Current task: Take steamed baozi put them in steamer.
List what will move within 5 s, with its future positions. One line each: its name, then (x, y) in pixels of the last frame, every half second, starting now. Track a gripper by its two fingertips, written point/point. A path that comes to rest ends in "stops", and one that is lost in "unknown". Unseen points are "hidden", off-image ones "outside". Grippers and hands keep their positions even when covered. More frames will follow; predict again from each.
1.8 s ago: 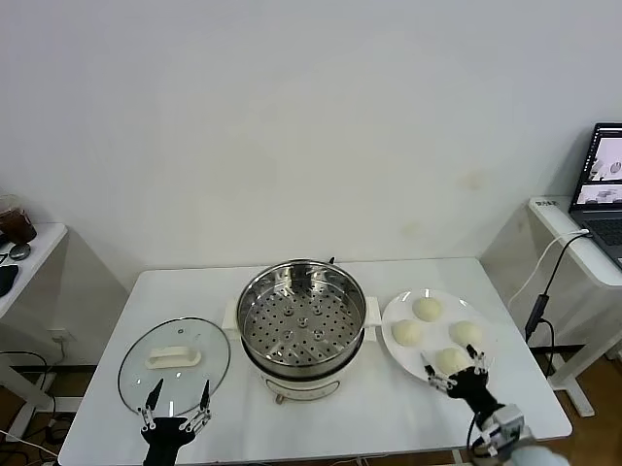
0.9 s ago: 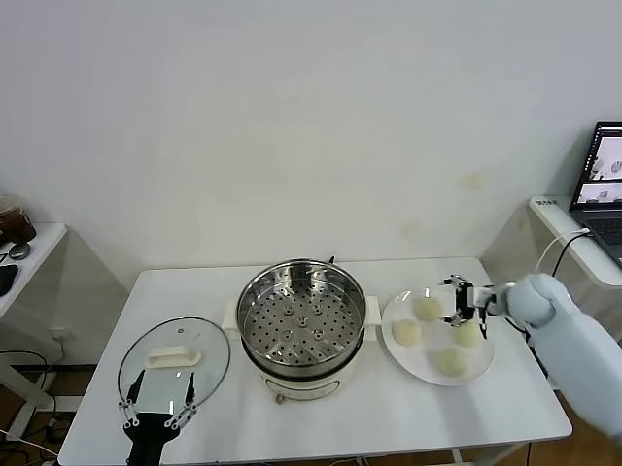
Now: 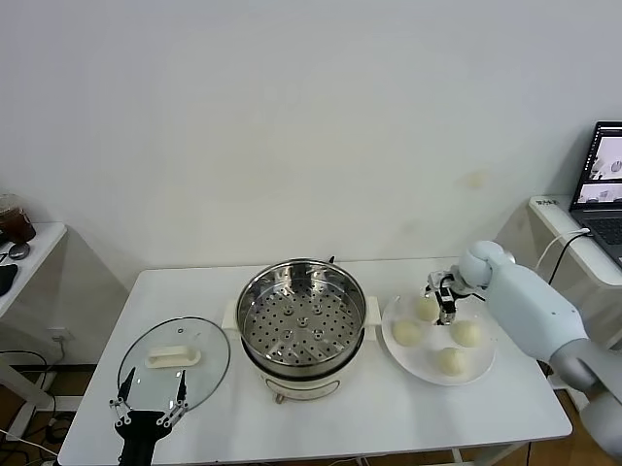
white baozi: (428, 309) (427, 307) (427, 307) (433, 288) (369, 276) (315, 272) (305, 292) (302, 293) stops
robot's left gripper: (133, 367)/(182, 369) (132, 367)/(181, 369) (130, 367)/(180, 369) (134, 360)/(183, 364) (130, 355)/(180, 359) (116, 356)/(168, 358) (115, 353)/(167, 355) (111, 353)/(164, 354) (102, 348)/(156, 349) stops
robot's right gripper: (425, 296)/(434, 325) (423, 296)/(430, 318) (426, 304)/(431, 317) (426, 280)/(431, 295) (365, 241)/(375, 257) (302, 276)/(319, 287) (295, 295)/(313, 300) (285, 293)/(316, 298) (290, 269)/(325, 283) (371, 261)/(394, 292) (413, 296)/(429, 329)

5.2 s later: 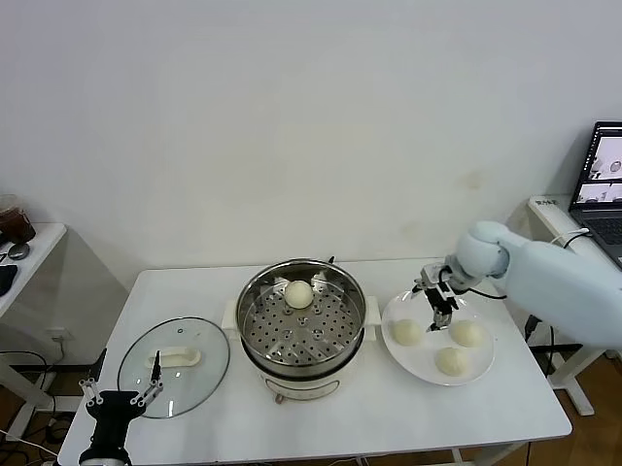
white baozi: (406, 332) (406, 332) (406, 332) (407, 326) (397, 285) (346, 265) (306, 279) (287, 298) (268, 317) stops
robot's left gripper: (103, 348)/(155, 350) (98, 349)/(151, 351) (97, 348)/(150, 349) (97, 347)/(150, 348) (105, 341)/(157, 344) (104, 336)/(156, 339) (97, 338)/(149, 340) stops
robot's right gripper: (413, 303)/(427, 336) (406, 315)/(419, 346) (404, 323)/(413, 346) (405, 326)/(412, 342) (403, 278)/(409, 296) (346, 249)/(351, 269) (286, 286)/(290, 306) (272, 306)/(275, 328) (272, 296)/(276, 332) (334, 277)/(346, 313) (426, 299)/(441, 334)

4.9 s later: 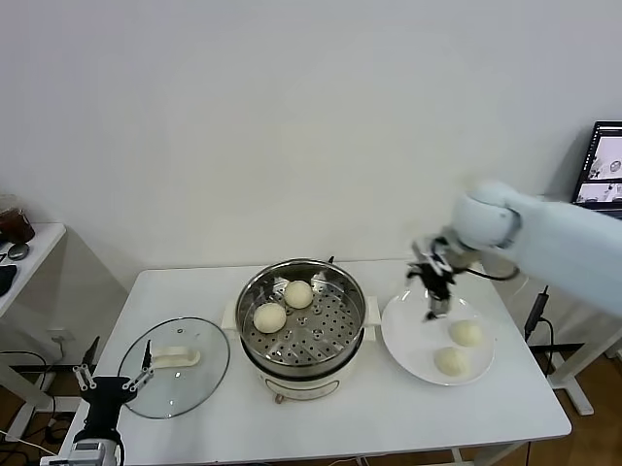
white baozi: (451, 361) (451, 361) (451, 361) (451, 359) (452, 348) (422, 300) (355, 288) (311, 318) (300, 341) stops
robot's left gripper: (95, 336)/(146, 339) (93, 340)/(144, 343) (87, 343)/(138, 345) (86, 343)/(138, 345) (84, 341)/(136, 343) (82, 338)/(135, 340) (80, 339)/(133, 340) (72, 341)/(125, 341) (75, 340)/(128, 340) (74, 340)/(128, 340) (77, 335)/(130, 336)
robot's right gripper: (412, 291)/(426, 327) (454, 330)/(468, 365) (444, 343)/(457, 375) (445, 358)/(452, 375) (447, 352)/(453, 366) (427, 293)/(434, 308) (341, 272)/(353, 285) (293, 329)/(310, 336) (292, 345)/(311, 347) (283, 337)/(321, 341) (322, 279)/(355, 302)

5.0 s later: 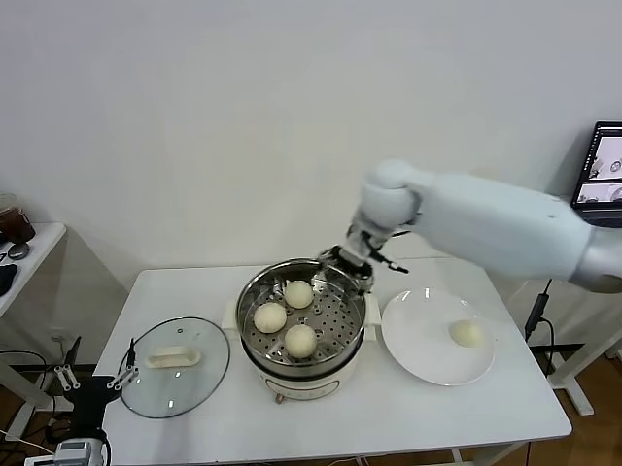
white baozi: (466, 333) (466, 333) (466, 333) (466, 333) (466, 333) (463, 326) (451, 295) (378, 263) (336, 292) (328, 304) (328, 309)
robot's left gripper: (77, 335)/(130, 336) (87, 333)/(138, 336) (88, 336)/(139, 340) (90, 336)/(141, 339) (88, 337)/(140, 339) (87, 336)/(139, 339) (91, 330)/(142, 334) (96, 325)/(147, 329) stops
robot's right gripper: (322, 279)/(355, 302) (413, 276)/(428, 310) (454, 303)/(467, 336) (459, 318)/(471, 349) (463, 321)/(473, 347) (464, 330)/(470, 345) (450, 293)/(455, 309) (368, 256)/(374, 274) (332, 288)/(335, 306) (332, 304)/(334, 322) (330, 288)/(334, 323)

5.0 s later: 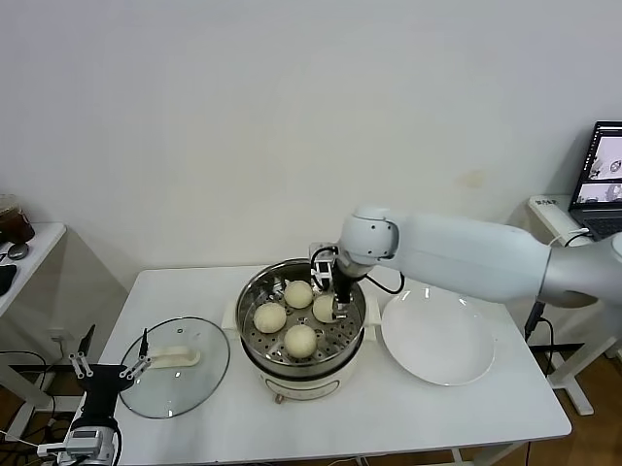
glass lid with cream handle: (174, 367) (174, 367) (174, 367) (174, 367) (174, 367) (174, 367) (174, 367) (170, 366) (166, 365) (155, 363) (148, 339)
robot's left gripper: (91, 323)/(143, 327) (90, 326)/(142, 328) (94, 327)/(146, 329) (100, 326)/(149, 336) (129, 337)/(152, 358) (166, 340)/(173, 363) (172, 330)/(175, 352) (170, 326)/(172, 341) (168, 333)/(169, 336) (156, 330)/(157, 333) (138, 302)/(140, 305)
robot's right gripper: (330, 288)/(334, 323) (324, 265)/(319, 303) (338, 248)/(314, 280) (433, 277)/(395, 293) (488, 335)/(447, 341) (489, 353)/(448, 358) (477, 358)/(436, 363) (470, 359)/(430, 364) (463, 359)/(423, 365) (460, 360)/(421, 368) (454, 366)/(414, 375)

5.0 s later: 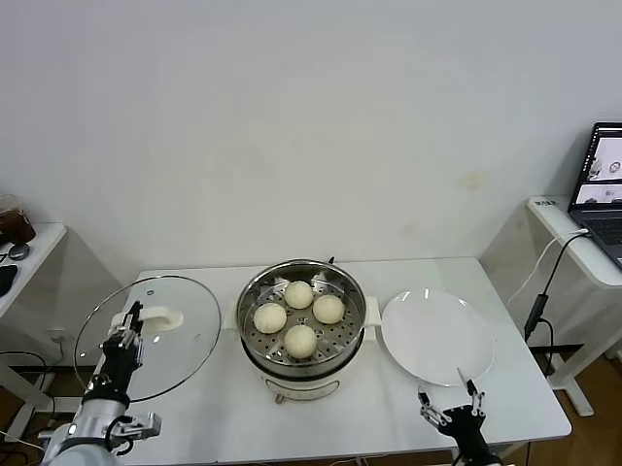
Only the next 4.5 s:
glass lid with cream handle: (148, 339) (201, 317) (256, 306) (286, 307) (297, 310) stops
robot's left gripper: (138, 302)/(140, 305) (188, 277)/(190, 281) (251, 268)/(252, 271) (286, 268)/(287, 272) (297, 273)/(297, 276) (303, 274)/(303, 277) (302, 275)/(303, 280) (286, 276)/(299, 299) (203, 331)/(248, 346) (160, 395)/(207, 396)
robot's right gripper: (454, 366)/(414, 375) (444, 368)/(405, 378) (437, 367)/(399, 378) (434, 368)/(396, 379) (430, 369)/(393, 381) (428, 370)/(390, 382) (426, 370)/(389, 383) (426, 371)/(389, 384) (425, 375)/(388, 389) (429, 389)/(391, 401)

